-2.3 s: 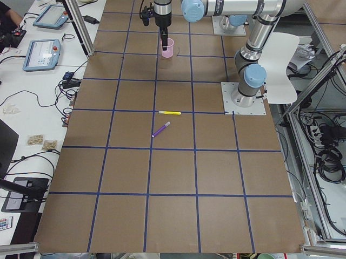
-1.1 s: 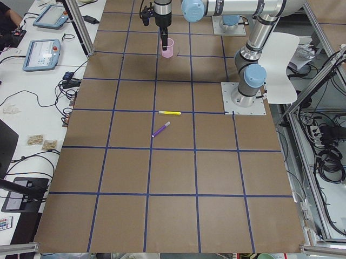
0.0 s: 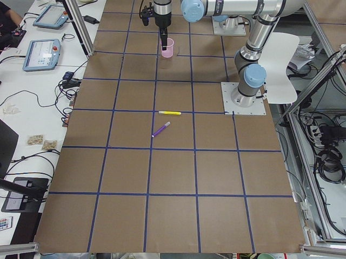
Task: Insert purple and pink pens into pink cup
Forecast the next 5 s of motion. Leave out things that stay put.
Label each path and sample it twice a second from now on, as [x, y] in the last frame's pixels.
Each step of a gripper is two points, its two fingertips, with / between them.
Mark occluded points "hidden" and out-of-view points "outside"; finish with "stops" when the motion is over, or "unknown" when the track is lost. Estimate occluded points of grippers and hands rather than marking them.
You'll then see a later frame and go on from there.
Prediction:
purple pen: [161, 129] [161, 129] [161, 129] [161, 129] [161, 129] [161, 129] [161, 129] [161, 129] [157, 127] [150, 122] [144, 104]
pink pen: hidden hidden hidden [163, 1] [160, 4] [156, 7] [153, 10] [157, 23] [163, 32] [168, 38] hidden
left gripper: [164, 50]/[164, 44] [162, 73]/[163, 67] [159, 96]/[161, 90] [157, 119]/[159, 113] [158, 126]/[158, 119] [160, 133]/[156, 126] [161, 140]/[154, 132] [159, 138]/[154, 132] [153, 134]/[150, 130] [144, 127]/[142, 124] [138, 108]/[137, 104]
right gripper: outside outside outside [168, 3]/[169, 1] [165, 7]/[166, 4] [162, 10]/[162, 7] [159, 13]/[160, 11] [163, 26]/[164, 24] [168, 33]/[170, 31] [173, 38]/[176, 36] [172, 38]/[177, 36]

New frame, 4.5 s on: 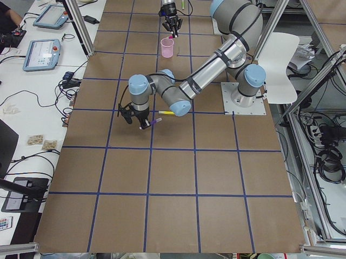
purple pen: [151, 124] [145, 105] [138, 87] [136, 62] [142, 44] [153, 39] [160, 38] [163, 39] [165, 42] [167, 48] [167, 48]
pink pen: [168, 38] hidden hidden hidden [168, 48] stops
left gripper: [144, 128]/[143, 125] [138, 109]/[137, 106] [131, 89]/[131, 86] [130, 64]/[130, 61] [136, 45]/[136, 42] [148, 39]/[147, 36] [155, 37]/[153, 34] [158, 38]/[156, 35] [161, 38]/[158, 34] [164, 38]/[157, 31] [155, 36]/[153, 28]

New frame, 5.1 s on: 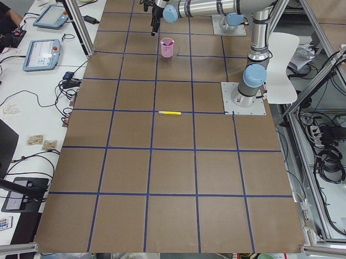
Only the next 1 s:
left gripper: [153, 36]/[152, 27] [151, 47]/[151, 40] [159, 51]/[159, 45]

